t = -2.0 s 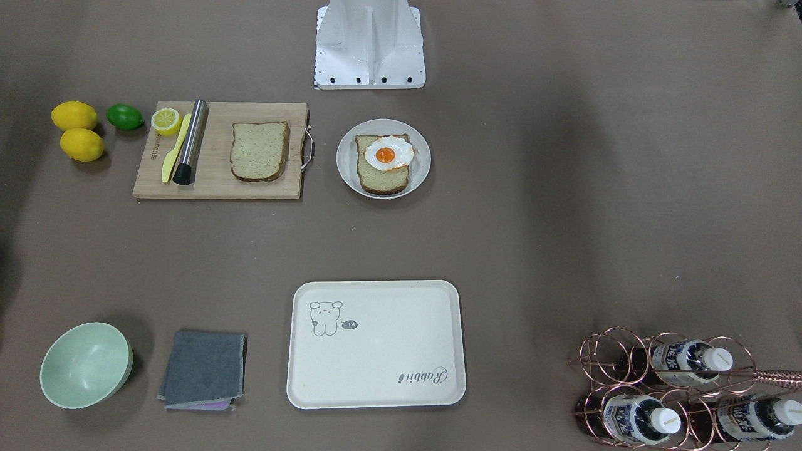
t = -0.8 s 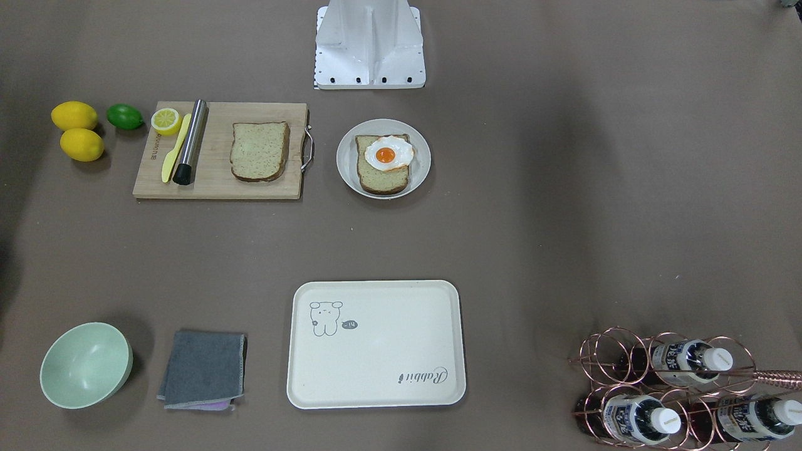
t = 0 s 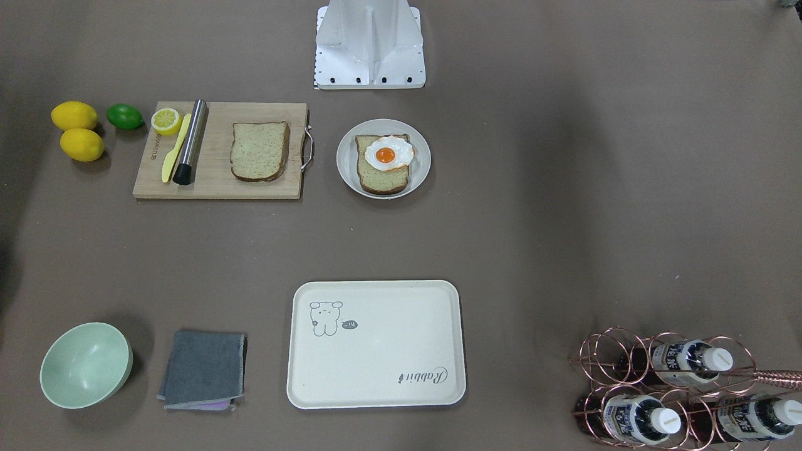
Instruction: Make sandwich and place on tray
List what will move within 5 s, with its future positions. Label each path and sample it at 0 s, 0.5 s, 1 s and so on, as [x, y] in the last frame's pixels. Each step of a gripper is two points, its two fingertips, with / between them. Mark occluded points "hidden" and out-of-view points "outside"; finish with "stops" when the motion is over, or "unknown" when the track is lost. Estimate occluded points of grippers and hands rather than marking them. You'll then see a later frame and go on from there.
robot's left gripper: outside outside outside outside outside outside outside outside [779, 184]/[733, 180] [704, 195]/[662, 189] [630, 204]/[589, 201]
robot's right gripper: outside outside outside outside outside outside outside outside outside outside [3, 190]/outside

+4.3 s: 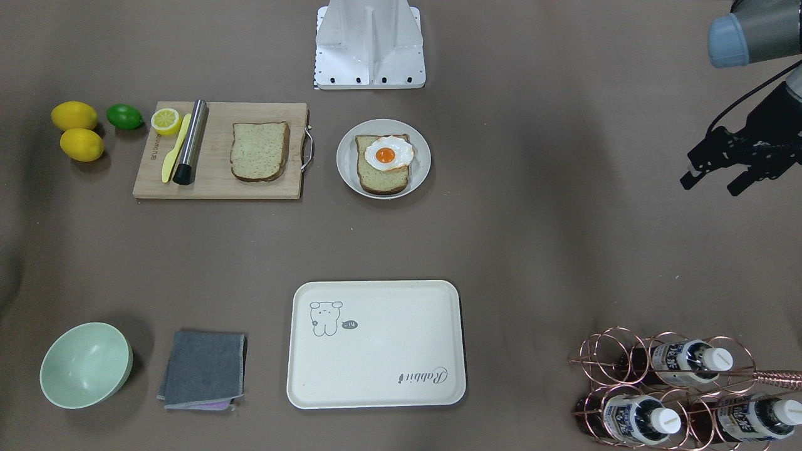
plain bread slice: [259, 150] [259, 150] [259, 150] [259, 150] [259, 150] [259, 150] [259, 150] [259, 150] [267, 150] [283, 149] [310, 145]
robot's left gripper: [730, 191]/[686, 185] [661, 201]/[619, 195] [593, 208]/[552, 207] [579, 210]/[537, 210] stops
robot's right gripper: outside outside [61, 197]/[8, 206] [173, 190]/[129, 196] [226, 174]/[185, 180] [240, 156]/[205, 162] [249, 145]/[216, 151] [253, 145]/[229, 150] [248, 148]/[240, 150] [256, 141]/[253, 142] [278, 133]/[277, 134]

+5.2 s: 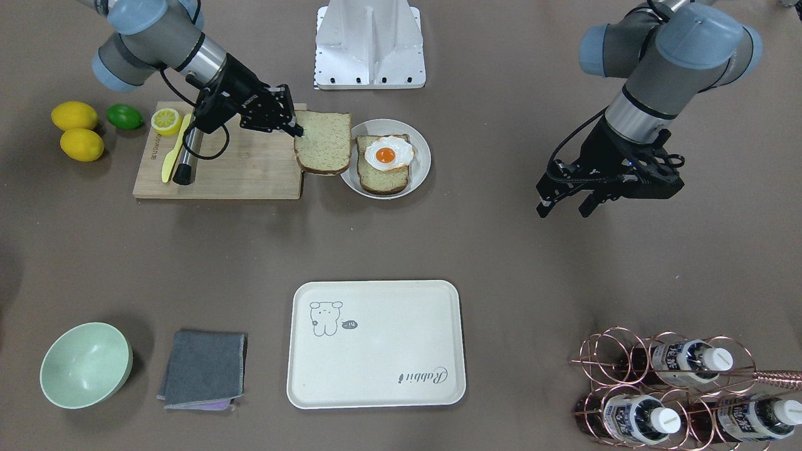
plain bread slice: [323, 143] [345, 146] [368, 150] [385, 154] stops
robot's left gripper: [580, 214]/[542, 214] [581, 214]/[543, 215] [582, 216]/[544, 216] [581, 218]/[543, 219] [578, 218]/[537, 218] [531, 202]/[491, 200] [473, 185]/[440, 181] [444, 170]/[417, 165] [441, 171]/[418, 167] [441, 173]/[422, 170] [433, 165]/[416, 163]
robot's right gripper: [303, 136]/[301, 137] [340, 135]/[339, 135] [362, 143]/[360, 143] [368, 149]/[359, 154] [369, 141]/[340, 159] [339, 151]/[306, 167] [288, 178]/[253, 188] [270, 185]/[235, 193] [267, 188]/[232, 195] stops

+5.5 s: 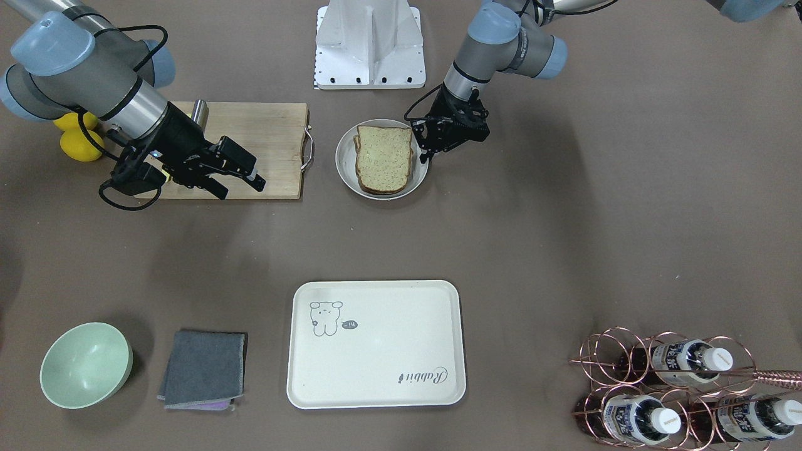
plain bread slice: [383, 158] [382, 199] [380, 241] [379, 282] [380, 305] [381, 327] [382, 339] stops
round white plate: [382, 159] [379, 199] [376, 239] [372, 279] [374, 302] [376, 323] [376, 336] stops
bread slice with egg: [382, 164] [379, 203] [376, 242] [372, 281] [374, 304] [376, 325] [376, 338] stops
robot's left gripper: [423, 162]/[422, 162] [422, 159]/[421, 158] [430, 186]/[429, 186] [418, 241]/[417, 242] [422, 292]/[421, 293] [420, 302]/[419, 302] [414, 301]/[413, 302] [416, 306]/[414, 308] [443, 301]/[420, 316] [490, 275]/[466, 290] [574, 223]/[543, 230]
robot's right gripper: [264, 191]/[229, 198] [264, 190]/[228, 197] [240, 189]/[205, 196] [219, 187]/[184, 195] [215, 189]/[181, 196] [216, 190]/[182, 197] [216, 191]/[181, 198] [216, 191]/[181, 198] [216, 191]/[181, 198] [194, 193]/[160, 199] [124, 197]/[89, 205]

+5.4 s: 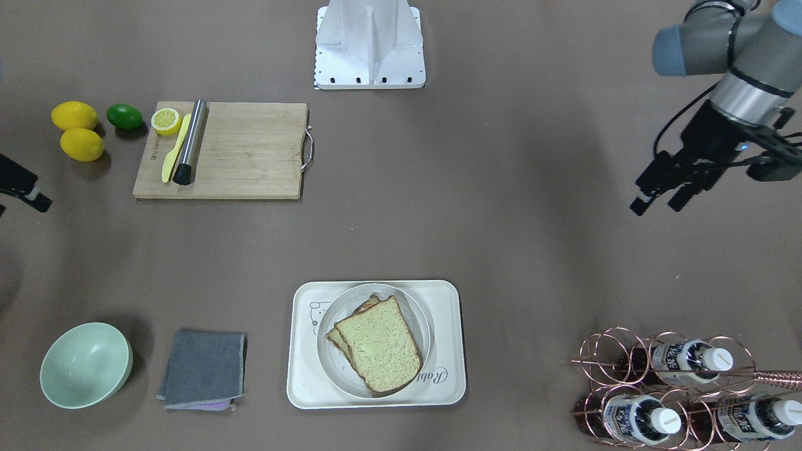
robot's left gripper: [670, 208]/[636, 212] [789, 187]/[745, 189] outside outside outside outside outside stops
robot's right gripper: [35, 213]/outside outside outside stops

